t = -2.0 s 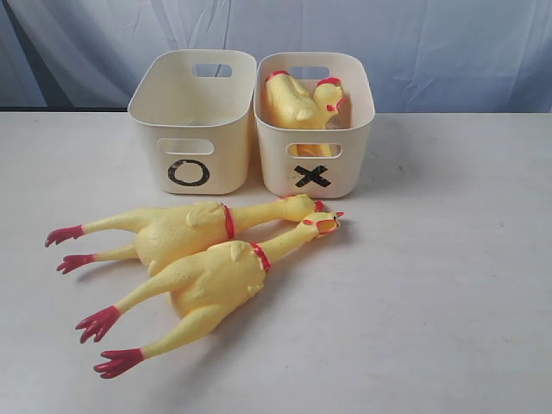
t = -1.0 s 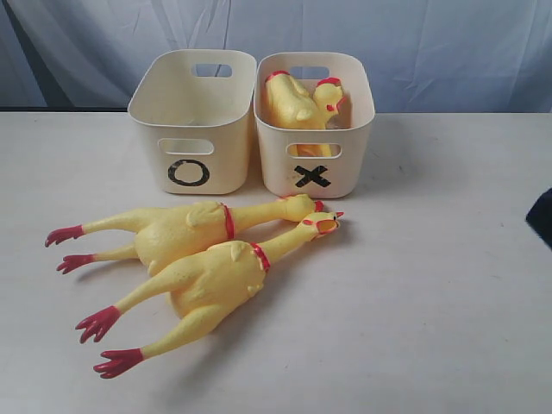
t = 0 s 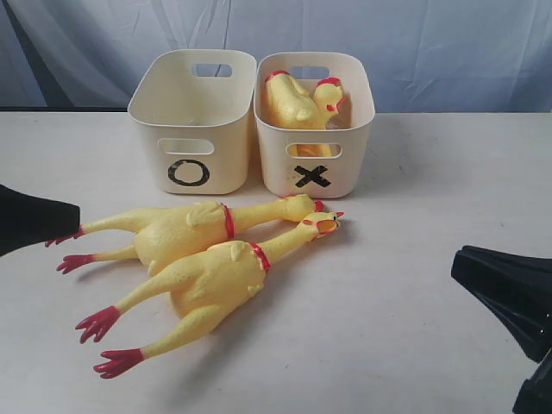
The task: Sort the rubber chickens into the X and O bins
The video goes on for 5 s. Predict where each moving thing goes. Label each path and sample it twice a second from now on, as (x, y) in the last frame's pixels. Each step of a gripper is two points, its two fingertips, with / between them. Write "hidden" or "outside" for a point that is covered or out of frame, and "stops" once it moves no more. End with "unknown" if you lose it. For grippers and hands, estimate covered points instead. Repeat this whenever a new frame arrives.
yellow rubber chicken: (212, 285) (212, 285) (212, 285) (212, 285) (212, 285) (212, 285) (212, 285) (214, 271) (217, 248) (210, 195) (134, 110)
robot's left gripper: (59, 218)/(78, 218) (76, 210)/(94, 210) (165, 190)/(184, 194) (239, 200)/(262, 213) (276, 213)/(297, 230) (289, 225)/(306, 243) (282, 238)/(298, 257) (283, 247)/(294, 260) (293, 248)/(302, 259) (302, 133)/(313, 144) (195, 9)/(209, 17)
robot's right gripper: (454, 262)/(455, 262) (452, 271)/(452, 271) (457, 275)/(457, 275) (473, 261)/(473, 261) (530, 244)/(530, 244) outside outside outside outside outside outside

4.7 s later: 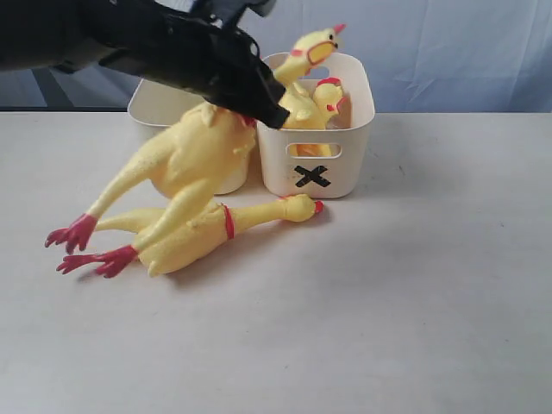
yellow rubber chicken: (200, 155) (90, 80) (53, 44) (73, 32) (96, 22) (116, 15) (151, 29) (180, 50) (188, 76) (195, 94) (197, 98)
robot's left gripper: (273, 87)/(285, 97) outside outside outside outside outside outside outside (169, 14)/(178, 8) (161, 21)/(192, 2) outside

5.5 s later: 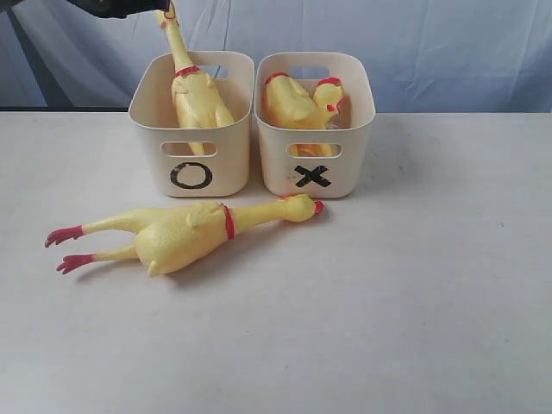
robot's left gripper: (127, 6)/(128, 6) (109, 13)/(109, 13) (82, 30)/(82, 30) (164, 115)/(164, 115) (246, 193)/(252, 209) (251, 199)/(265, 234) (248, 195)/(260, 229) (258, 198)/(269, 231) (264, 203)/(273, 235) (264, 210)/(272, 239) (266, 218)/(271, 237)

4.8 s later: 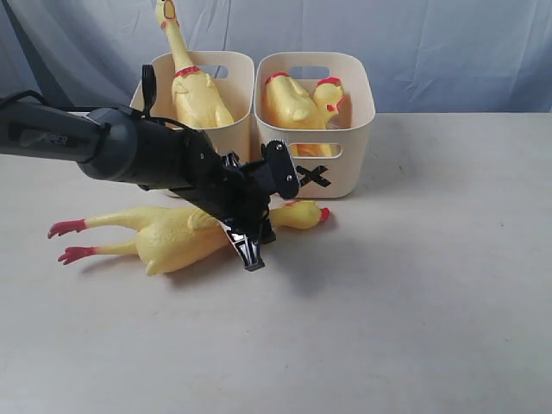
yellow rubber chicken: (185, 233) (186, 229) (162, 200) (137, 171) (101, 128) (48, 65) (21, 21) (40, 9) (71, 8) (90, 7) (107, 7)
robot's left gripper: (264, 214)/(272, 242) (266, 221)/(270, 238) (266, 215)/(273, 231) (267, 163)/(275, 180) (179, 52)/(193, 68) outside outside outside outside outside outside

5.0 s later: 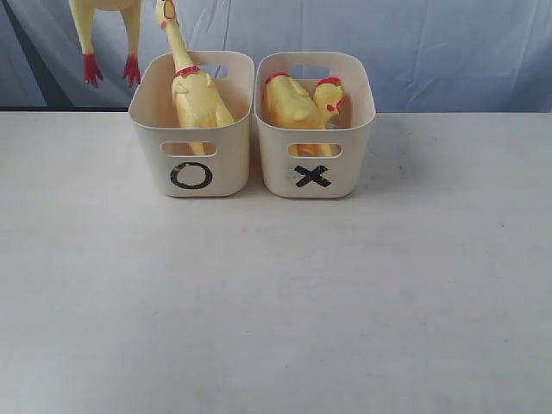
yellow rubber chicken: (197, 98) (197, 98) (197, 98) (197, 98) (197, 98) (196, 99) (195, 102) (174, 102) stops
yellow rubber chicken: (107, 7) (134, 10) (154, 15) (154, 19) (172, 34) (178, 49) (181, 66) (193, 97) (204, 101) stops
cream bin marked O: (195, 124) (195, 124) (195, 124) (195, 124) (195, 124) (194, 125) (191, 127) (171, 139) stops
robot's left gripper: outside outside outside outside outside outside outside (220, 29)/(232, 25) (212, 42)/(233, 28) stops

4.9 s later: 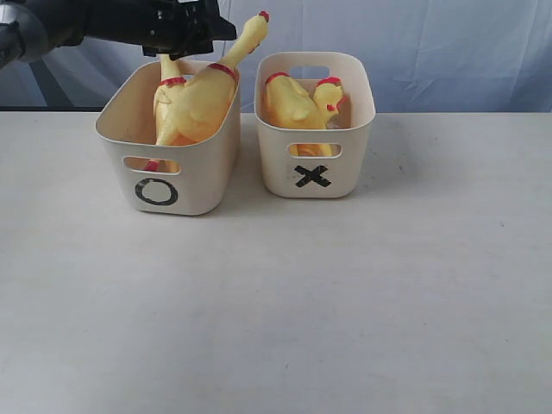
robot's left gripper: (213, 44)/(236, 31) (200, 29)/(202, 28) (160, 36)/(160, 36) (77, 32)/(77, 32) outside outside stops

